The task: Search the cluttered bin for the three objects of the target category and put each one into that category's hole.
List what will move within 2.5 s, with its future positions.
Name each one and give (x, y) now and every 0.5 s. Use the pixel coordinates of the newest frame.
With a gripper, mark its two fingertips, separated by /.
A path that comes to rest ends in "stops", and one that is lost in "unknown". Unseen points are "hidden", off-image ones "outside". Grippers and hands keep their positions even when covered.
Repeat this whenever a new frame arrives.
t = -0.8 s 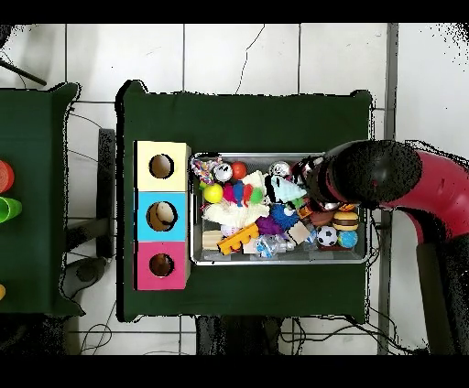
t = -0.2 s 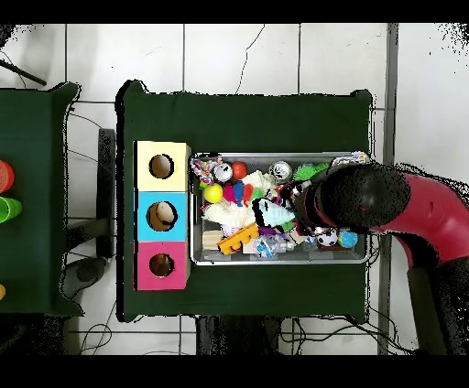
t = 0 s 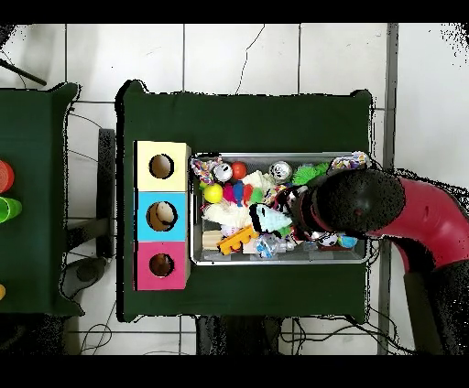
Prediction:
light blue plush toy: (285, 214) (274, 230) (268, 245) (261, 262) (248, 284) (256, 304)
gripper: (289, 216)/(289, 216) (274, 234)/(274, 234) (271, 242)/(271, 241) (267, 262)/(267, 262) (253, 286)/(253, 285) (255, 310)/(255, 310)

